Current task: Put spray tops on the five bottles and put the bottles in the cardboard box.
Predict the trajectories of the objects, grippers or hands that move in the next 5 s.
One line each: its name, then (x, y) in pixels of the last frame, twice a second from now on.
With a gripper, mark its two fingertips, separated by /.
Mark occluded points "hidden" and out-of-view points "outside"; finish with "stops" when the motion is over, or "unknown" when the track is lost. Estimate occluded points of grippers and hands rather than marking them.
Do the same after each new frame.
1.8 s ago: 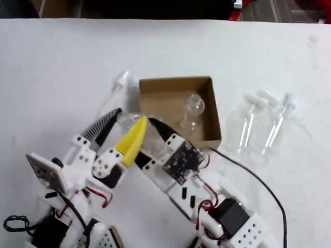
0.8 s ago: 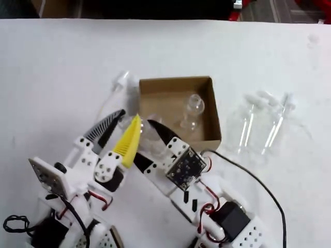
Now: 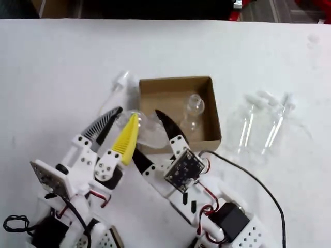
clear plastic bottle: (143, 129) (136, 118) (139, 100) (149, 84) hidden hidden hidden hidden hidden hidden hidden
left gripper: (122, 107)/(136, 113) (113, 96)/(129, 101) (121, 75)/(136, 79) (141, 51)/(153, 54) (144, 51)/(152, 53) (156, 40)/(163, 43) (162, 45)/(169, 47) (166, 52)/(173, 53) (166, 53)/(173, 55) (163, 57)/(170, 59) (154, 48)/(166, 50)
right gripper: (128, 135)/(155, 110) (137, 131)/(166, 105) (173, 123)/(207, 105) (227, 118)/(262, 117) (239, 120)/(270, 126) (238, 119)/(269, 125) (238, 119)/(269, 125) (238, 119)/(269, 125) (237, 120)/(268, 126) (233, 121)/(264, 123) (232, 121)/(264, 123)

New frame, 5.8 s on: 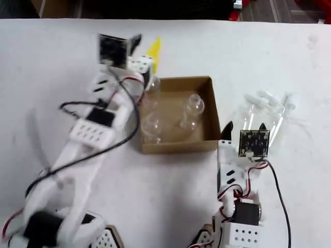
clear plastic bottle: (192, 112) (192, 112) (192, 112) (192, 112) (192, 112) (192, 112) (192, 111) (188, 107) (179, 105) stops
left gripper: (141, 34)/(159, 36) (98, 75)/(118, 74) (88, 106)/(106, 106) (93, 111)/(110, 111) stops
right gripper: (232, 120)/(263, 122) (218, 123)/(251, 118) (199, 109)/(229, 99) (190, 98)/(216, 90) (186, 97)/(209, 93) (185, 97)/(207, 93) (186, 97)/(202, 94) (185, 94)/(198, 92) (175, 92)/(188, 89) (172, 93)/(187, 90) (207, 92)/(225, 92)

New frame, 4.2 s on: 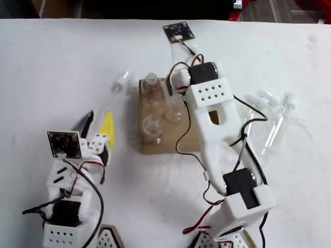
clear plastic bottle: (272, 130) (272, 130) (272, 130) (272, 130) (272, 130) (272, 130) (271, 122) (269, 103) (256, 87) (215, 83) (204, 77)
right gripper: (171, 93)/(184, 90) (172, 93)/(189, 89) (230, 92)/(249, 93) (287, 91)/(309, 97) (287, 98)/(306, 105) (276, 104)/(292, 110) (274, 98)/(287, 103) (275, 80)/(288, 84) (263, 65)/(277, 68) (219, 61)/(232, 61) (206, 53)/(216, 53)

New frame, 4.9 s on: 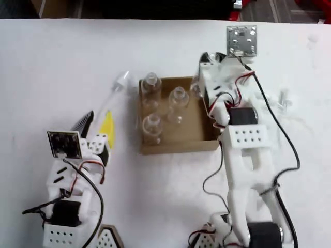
clear plastic bottle: (204, 76) (203, 79) (201, 83) (201, 85) (201, 87) stops
right gripper: (206, 52)/(217, 52) (202, 55)/(213, 55) (198, 58)/(210, 58) (214, 61)/(229, 62) (233, 64)/(254, 66) (253, 66)/(279, 70) (248, 83)/(270, 87) (246, 95)/(265, 99) (248, 96)/(266, 100) (247, 98)/(266, 102) (245, 105)/(263, 109)

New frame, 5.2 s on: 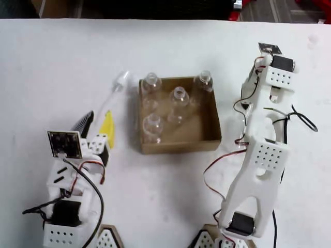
clear plastic bottle: (243, 130) (243, 130) (244, 133) (252, 121) (251, 117) (231, 118) (210, 109) (203, 118) (207, 125) (206, 127) (206, 127)
right gripper: (244, 108)/(262, 112) (243, 109)/(261, 112) (242, 112)/(255, 114) (253, 94)/(265, 97) (253, 89)/(267, 91) (232, 88)/(246, 88) (207, 85)/(219, 84) (200, 98)/(212, 97) (208, 108)/(219, 107) (207, 114)/(218, 111) (206, 115)/(219, 113)

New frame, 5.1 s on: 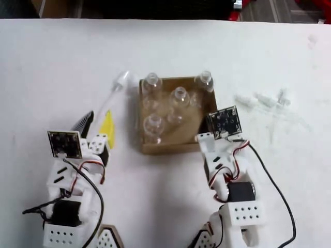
left gripper: (93, 111)/(110, 110) (93, 111)/(110, 110) (92, 111)/(109, 110) (62, 105)/(82, 104) (69, 101)/(90, 100) (99, 75)/(119, 79) (110, 70)/(127, 75) (112, 73)/(129, 79) (112, 80)/(129, 86) (106, 91)/(123, 100) (108, 88)/(124, 96)
right gripper: (206, 115)/(219, 113) (214, 118)/(233, 114) (232, 112)/(252, 111) (239, 111)/(259, 111) stops

